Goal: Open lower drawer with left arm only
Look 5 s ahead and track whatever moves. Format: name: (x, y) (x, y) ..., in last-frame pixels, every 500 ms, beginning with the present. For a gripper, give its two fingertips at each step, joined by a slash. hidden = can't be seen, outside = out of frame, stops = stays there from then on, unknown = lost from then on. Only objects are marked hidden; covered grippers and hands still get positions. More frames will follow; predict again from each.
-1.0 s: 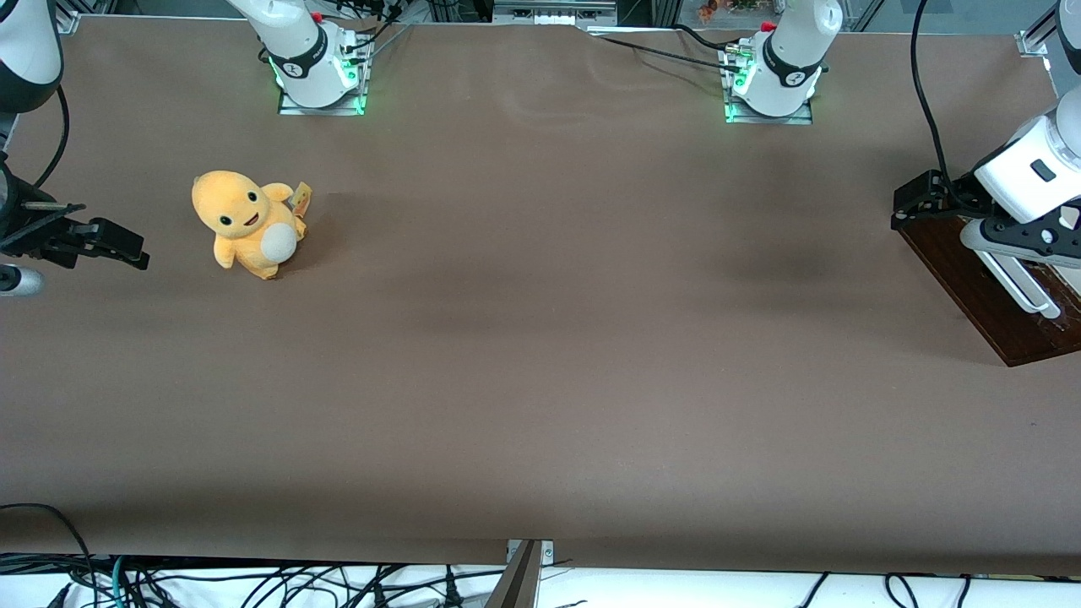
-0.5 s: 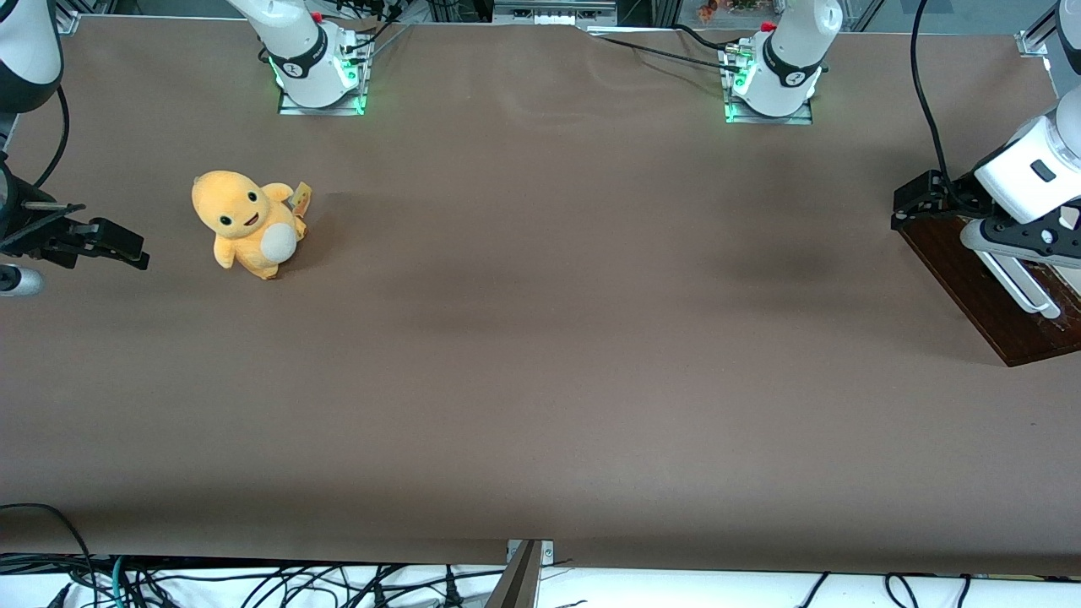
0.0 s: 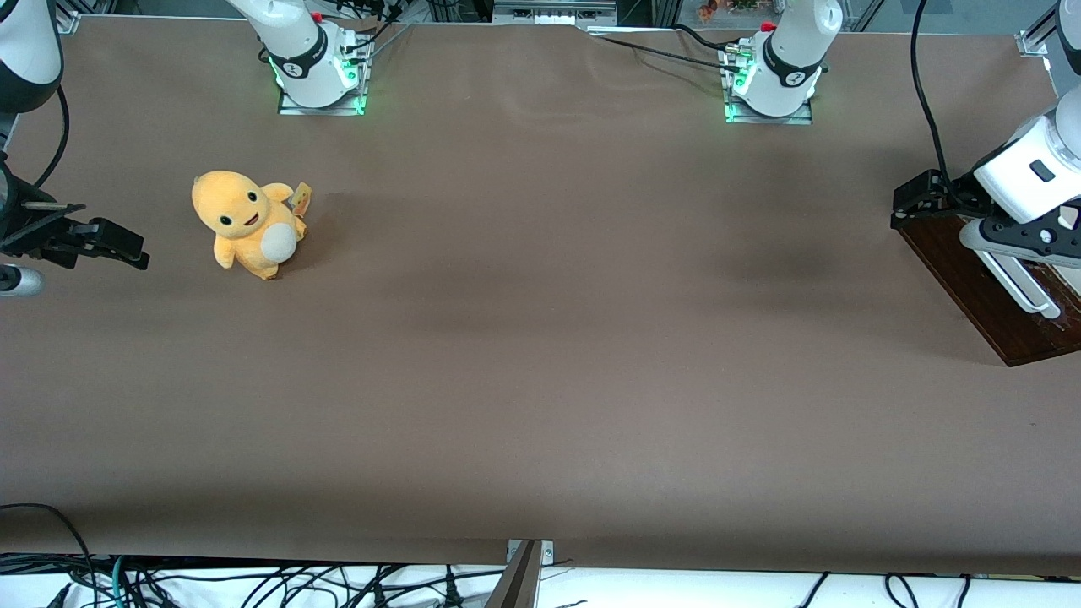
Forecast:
lower wooden drawer with white handle: (1040, 265) (1040, 265) (1040, 265) (1040, 265) (1040, 265) (1040, 265) (1040, 265) (1040, 265) (1035, 267) (1016, 271) (1005, 274)
right gripper: (894, 223)/(897, 201) (892, 222)/(896, 200) (901, 238)/(903, 216) (916, 262)/(915, 241) (930, 287)/(927, 266) (970, 297)/(966, 277) (1010, 303)/(1007, 285) (1014, 297)/(1012, 284) (1009, 296)/(1007, 286) (989, 303)/(987, 292) (974, 307)/(972, 295)

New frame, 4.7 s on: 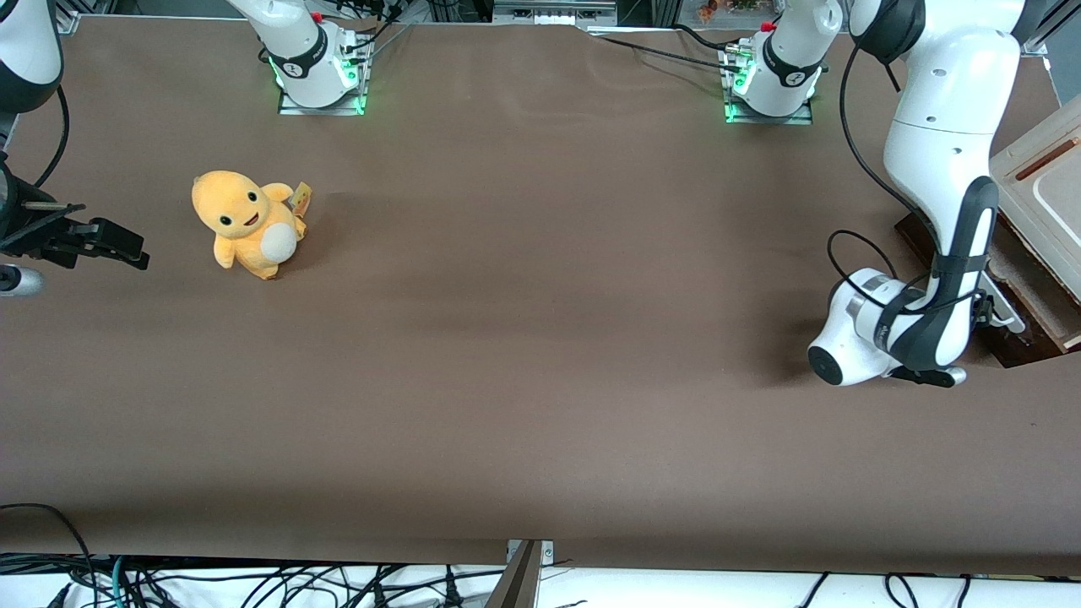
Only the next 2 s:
right gripper: (980, 306)/(978, 296) (968, 308)/(966, 294) (957, 310)/(954, 293) (935, 313)/(935, 293) (909, 315)/(915, 295)

